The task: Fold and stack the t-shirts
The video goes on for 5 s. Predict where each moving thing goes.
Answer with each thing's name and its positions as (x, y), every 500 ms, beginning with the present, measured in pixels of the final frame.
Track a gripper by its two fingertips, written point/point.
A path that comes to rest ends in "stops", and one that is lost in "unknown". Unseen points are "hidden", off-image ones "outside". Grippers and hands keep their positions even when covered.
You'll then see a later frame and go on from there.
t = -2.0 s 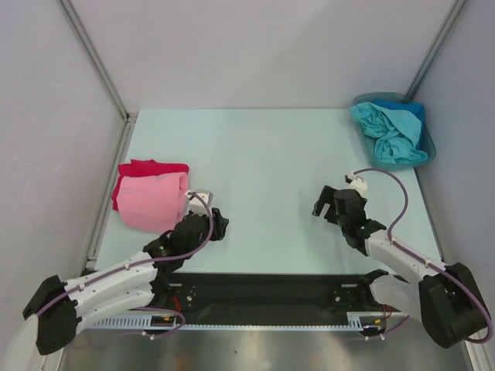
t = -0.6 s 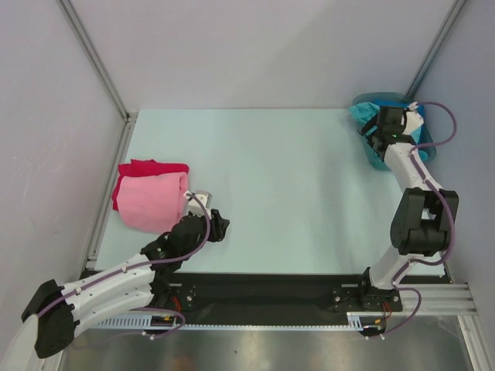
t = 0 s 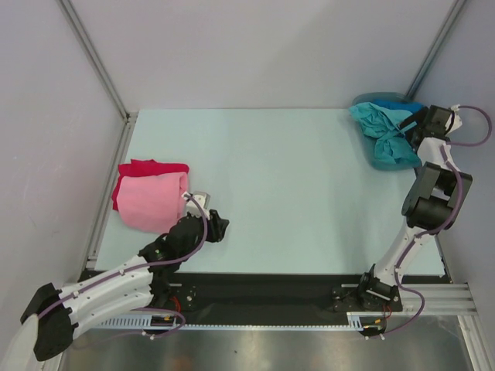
turquoise t-shirt: (389, 134) (388, 134) (386, 133) (383, 130) (367, 110) (322, 128) (268, 158) (226, 179) (254, 184) stops
robot's right gripper: (402, 128)/(415, 147) (389, 129)/(403, 146) (392, 135)/(392, 136) (383, 128)/(383, 128) (381, 75)/(381, 75) (302, 138)/(302, 138) (260, 176)/(260, 176) (226, 158)/(226, 158) (273, 182)/(275, 183) (278, 161)/(299, 167) (293, 195)/(315, 201)

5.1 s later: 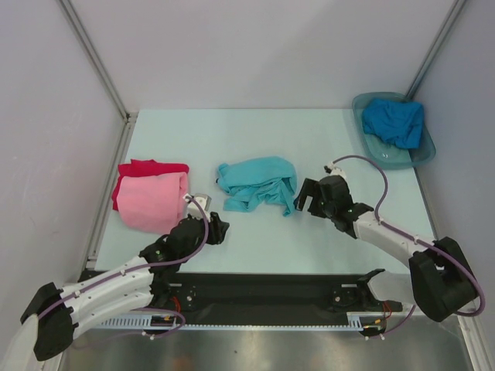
robot's left gripper: (218, 221)/(228, 223) (215, 222)/(231, 225) (212, 221)/(232, 222) (224, 209)/(244, 209) (231, 198)/(247, 197) (237, 200)/(237, 200) (229, 198)/(231, 198) (217, 192)/(232, 191) (216, 192)/(230, 190) (224, 190)/(224, 190) (217, 175)/(217, 175)
robot's right gripper: (296, 201)/(318, 207) (295, 204)/(315, 211) (288, 205)/(308, 212) (285, 202)/(305, 210) (292, 197)/(310, 205) (293, 202)/(310, 209) (289, 205)/(303, 211) (287, 205)/(302, 211) (294, 197)/(308, 203) (297, 205)/(311, 211) (296, 209)/(310, 216)

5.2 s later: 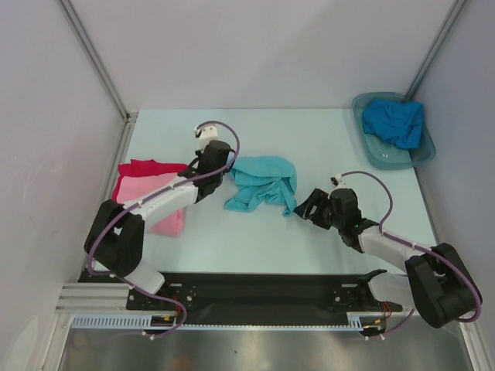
turquoise t-shirt: (262, 183) (256, 175) (240, 163) (213, 151) (185, 147) (188, 159) (191, 171) (193, 181) stops
robot's left gripper: (216, 161)/(216, 161) (221, 123)/(221, 123) (203, 97)/(203, 97) (179, 63)/(179, 63) (166, 63)/(166, 63) (143, 64)/(143, 64) (150, 79)/(150, 79) (174, 83)/(174, 83) (175, 97)/(175, 97) (176, 98)/(176, 98) (192, 89)/(192, 89)
robot's right gripper: (295, 210)/(308, 216) (298, 206)/(311, 212) (299, 207)/(311, 213) (296, 208)/(309, 214) (281, 199)/(293, 204) (274, 201)/(286, 206) (253, 212)/(263, 215) (257, 203)/(268, 206) (235, 186)/(245, 190) (220, 181)/(229, 184) (227, 187)/(236, 191)

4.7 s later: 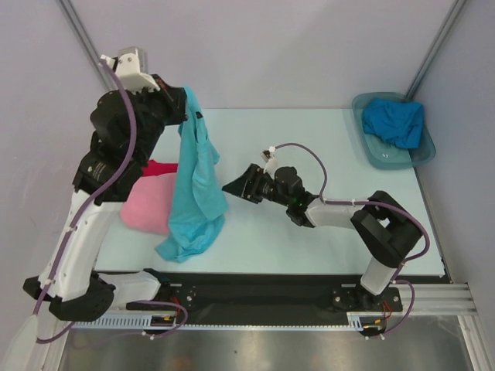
turquoise t-shirt: (194, 184) (196, 182) (195, 181) (193, 181) (193, 182) (191, 184) (193, 188) (208, 189) (213, 191) stops
robot's left gripper: (185, 88)/(185, 88) (190, 85)/(190, 85) (184, 84)/(184, 84) (169, 80)/(169, 80) (168, 84)/(168, 84) (162, 87)/(162, 87) (172, 108)/(172, 108) (190, 129)/(190, 129) (190, 134)/(190, 134) (166, 134)/(181, 129) (189, 147)/(203, 144)
robot's right gripper: (223, 188)/(232, 192) (227, 187)/(236, 191) (219, 187)/(231, 189) (230, 203)/(242, 204) (225, 190)/(236, 191) (216, 185)/(222, 186) (229, 184)/(229, 184) (254, 135)/(254, 135) (230, 120)/(230, 120) (231, 129)/(244, 137) (241, 174)/(255, 181)

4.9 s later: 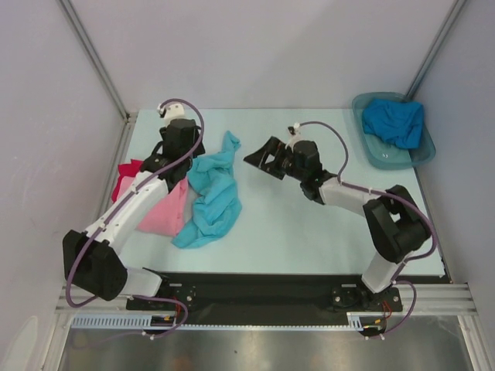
turquoise t-shirt: (212, 194) (212, 194) (211, 194) (223, 191) (246, 179) (267, 161) (272, 156) stops
robot's left gripper: (182, 145)/(196, 141) (198, 155)/(212, 153) (195, 152)/(209, 150) (189, 150)/(203, 148) (189, 150)/(203, 148) (189, 150)/(202, 148) (190, 150)/(204, 148) (209, 177)/(222, 173) (212, 189)/(223, 185) (211, 190)/(222, 185) (210, 177)/(221, 173)
robot's right gripper: (245, 159)/(259, 167) (237, 205)/(251, 212) (223, 207)/(236, 212) (250, 199)/(250, 199) (287, 158)/(287, 158) (319, 131)/(319, 131) (319, 128)/(335, 143) (327, 152)/(344, 169) (325, 189)/(341, 204) (320, 186)/(336, 200) (319, 188)/(334, 202)

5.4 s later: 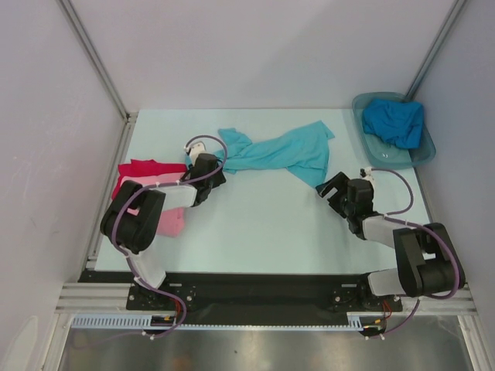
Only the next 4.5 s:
turquoise t-shirt: (274, 154) (274, 154) (274, 154) (274, 154) (273, 152) (274, 162) (270, 174) (265, 186) (264, 192) (264, 192)
robot's left gripper: (210, 178)/(221, 174) (207, 181)/(218, 176) (209, 181)/(219, 177) (215, 181)/(215, 181) (206, 176)/(206, 176) (188, 175)/(188, 175) (176, 190)/(176, 190) (181, 224)/(181, 224) (181, 228)/(187, 224) (186, 219)/(195, 213)
robot's right gripper: (318, 187)/(332, 201) (310, 173)/(323, 186) (308, 169)/(319, 182) (314, 178)/(314, 178) (324, 169)/(324, 169) (361, 171)/(361, 171) (365, 190)/(365, 190) (357, 209)/(357, 209) (349, 213)/(357, 227) (345, 203)/(354, 219)

